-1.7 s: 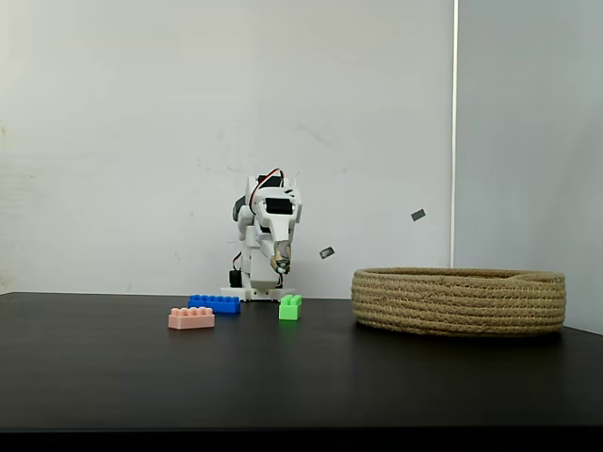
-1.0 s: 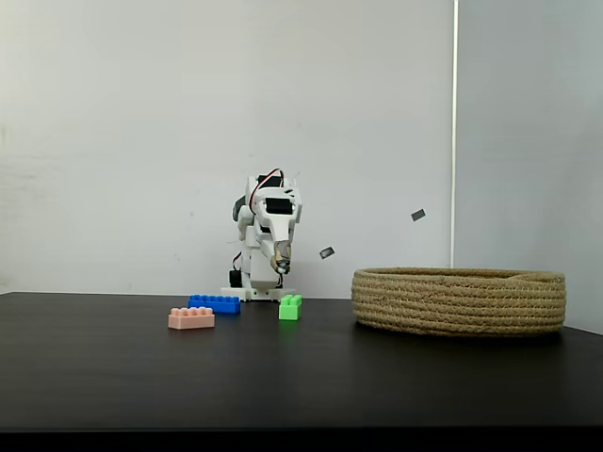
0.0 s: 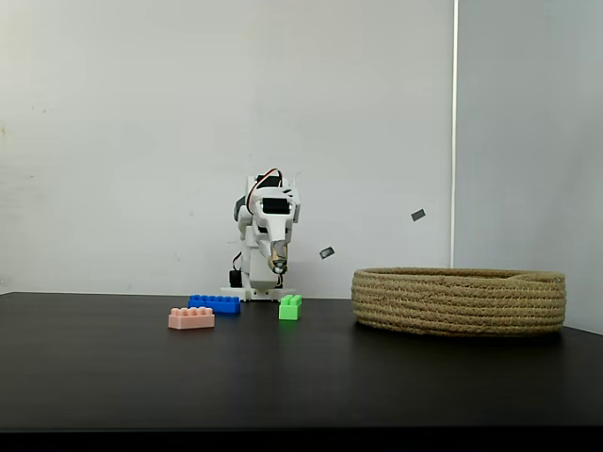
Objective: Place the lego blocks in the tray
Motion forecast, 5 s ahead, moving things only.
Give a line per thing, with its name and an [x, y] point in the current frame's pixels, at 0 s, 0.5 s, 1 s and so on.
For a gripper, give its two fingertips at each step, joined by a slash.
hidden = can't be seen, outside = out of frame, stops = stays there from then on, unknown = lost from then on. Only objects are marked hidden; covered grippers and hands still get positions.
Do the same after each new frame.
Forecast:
green lego block: [290, 307] [290, 307] [290, 307] [290, 307] [290, 307] [290, 307] [294, 261] [300, 183] [353, 190] [410, 216] hidden
gripper: [286, 276]/[286, 276] [285, 268]/[255, 273] [268, 263]/[227, 257] [257, 291]/[202, 275] [268, 320]/[211, 309] [283, 328]/[229, 319] [287, 332]/[274, 330] [292, 224]/[276, 222] [361, 170]/[346, 176] [429, 219]/[412, 227] [416, 246]/[365, 266]

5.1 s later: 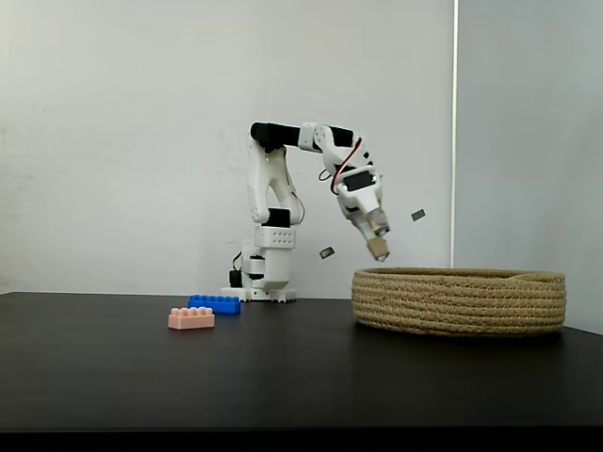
gripper: [398, 259]/[346, 276] [254, 251]/[191, 249] [190, 295]/[106, 280] [189, 343]/[101, 335] [191, 358]/[147, 354] [192, 354]/[175, 352] [255, 317]/[240, 317] [391, 231]/[376, 234] [405, 266]/[354, 277] [264, 271]/[221, 274] [217, 306]/[170, 304]

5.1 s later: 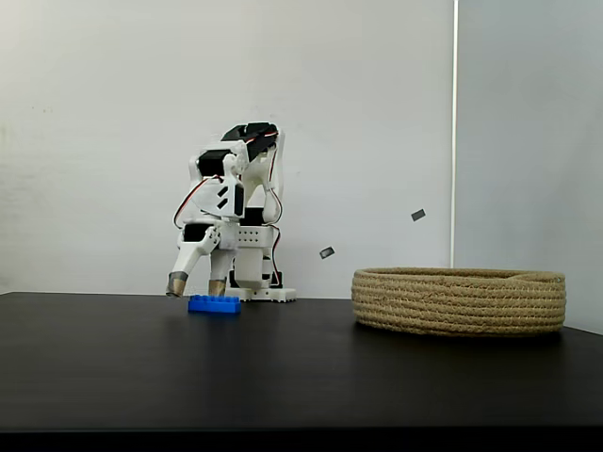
blue lego block: [214, 304] [210, 305] [259, 239] [377, 251] [429, 237] hidden hidden hidden hidden hidden hidden
gripper: [214, 315]/[168, 313] [209, 325]/[198, 324] [256, 253]/[244, 254] [380, 252]/[365, 257] [428, 240]/[379, 269] [353, 240]/[347, 242] [287, 264]/[287, 264] [284, 282]/[283, 282] stops

